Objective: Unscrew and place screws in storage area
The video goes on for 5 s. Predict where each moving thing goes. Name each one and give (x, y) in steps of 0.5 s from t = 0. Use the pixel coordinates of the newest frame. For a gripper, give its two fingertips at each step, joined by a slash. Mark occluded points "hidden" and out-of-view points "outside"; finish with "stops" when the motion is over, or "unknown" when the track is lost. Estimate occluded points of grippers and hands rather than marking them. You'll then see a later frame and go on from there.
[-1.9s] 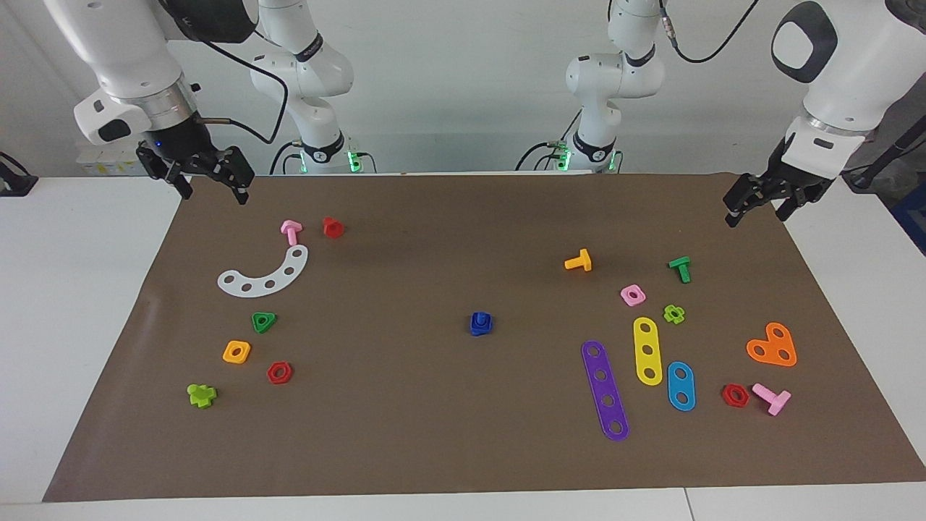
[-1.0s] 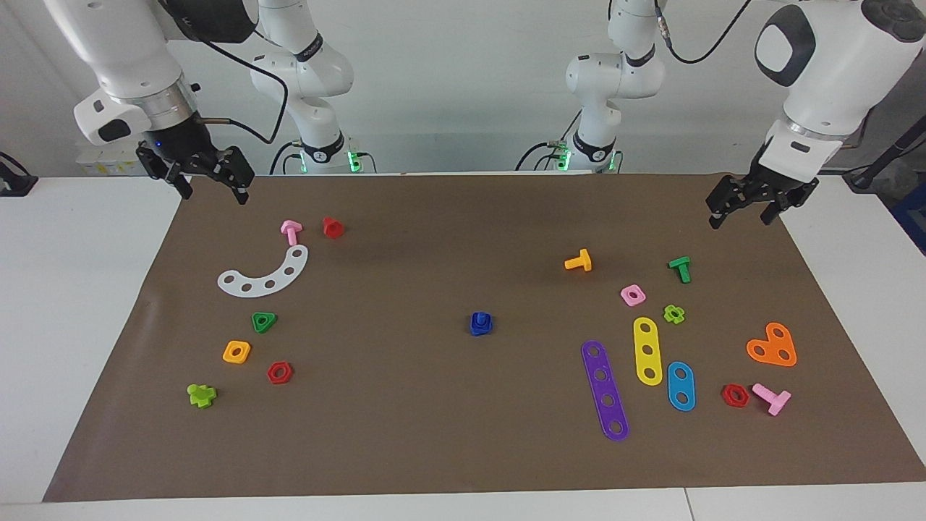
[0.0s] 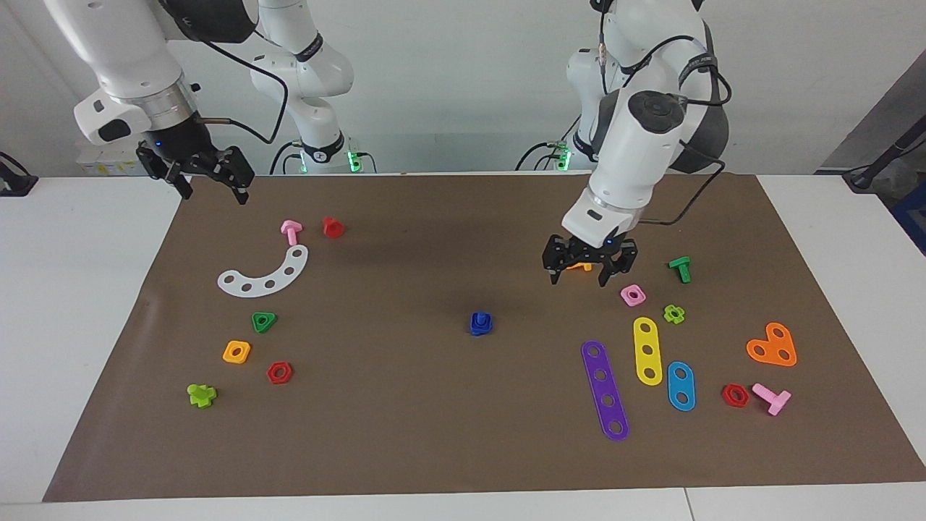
blue nut: (480, 321) (480, 321) (480, 321) (480, 321) (480, 321) (480, 321) (482, 320) (483, 320) (486, 315) (491, 312) (524, 325)
robot's left gripper: (555, 280)/(599, 282) (485, 306)/(524, 308) (475, 320)/(511, 322) (467, 321)/(501, 324) (468, 321)/(499, 324) (470, 321)/(497, 323) (472, 321)/(496, 323) (474, 322)/(494, 323) (476, 318)/(496, 319) (477, 314)/(497, 315) (496, 318)/(517, 319)

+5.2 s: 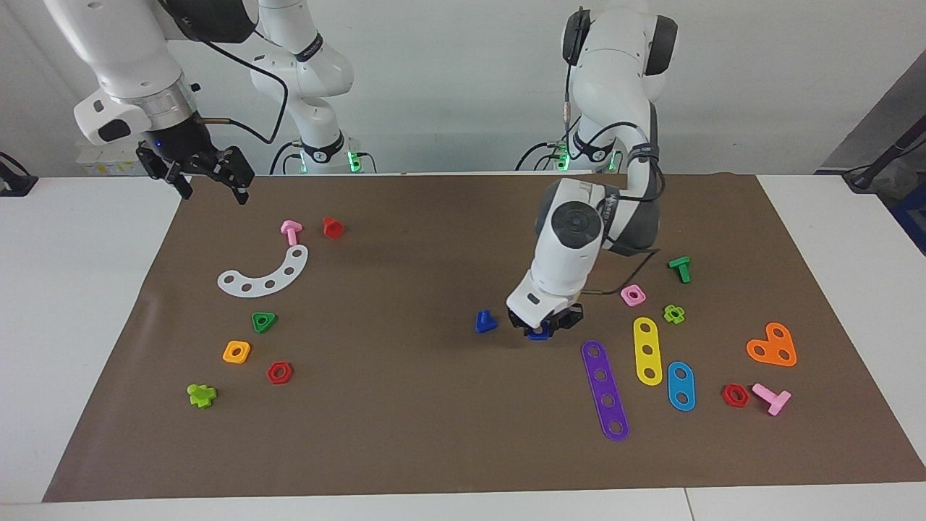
blue nut: (540, 331) (600, 326) (604, 317) stops
blue triangular-head screw: (485, 323) (485, 323) (485, 323) (485, 323) (485, 323) (485, 323) (485, 323) (438, 318) (373, 310) (305, 303) (301, 306)
robot's left gripper: (528, 329)/(549, 330) (590, 324)/(611, 328) (595, 310)/(626, 316) (658, 296)/(702, 299) (697, 231)/(744, 233) (706, 208)/(754, 207) stops
robot's right gripper: (190, 195)/(242, 200) (191, 193)/(242, 199) (241, 210)/(292, 214) (393, 271)/(438, 277) (462, 307)/(503, 308) (476, 321)/(497, 321) (478, 322)/(490, 321) (476, 321)/(485, 321) (353, 306)/(362, 308) (292, 302)/(301, 303) (296, 306)/(304, 307)

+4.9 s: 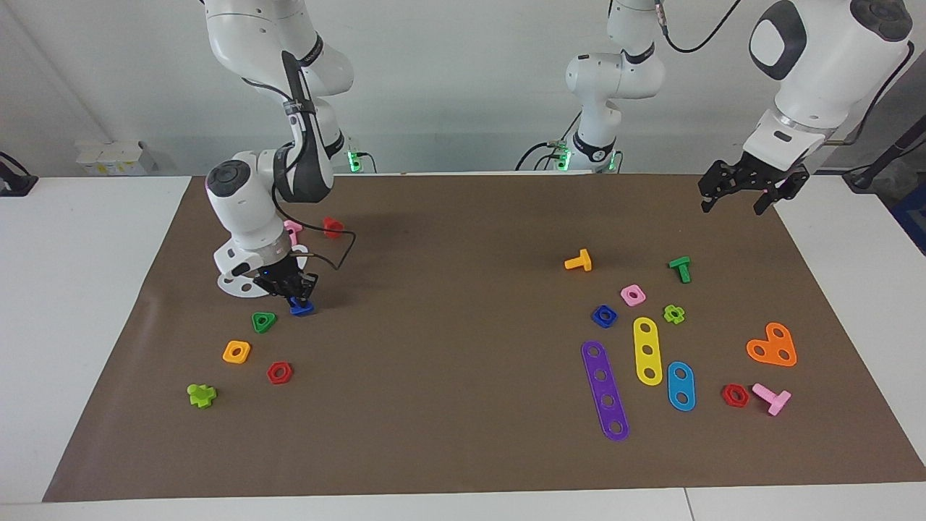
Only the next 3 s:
robot's right gripper: (295, 304)/(303, 305) (284, 310)/(310, 312) (222, 262)/(268, 265) (190, 207)/(238, 212) (188, 188)/(237, 193) stops

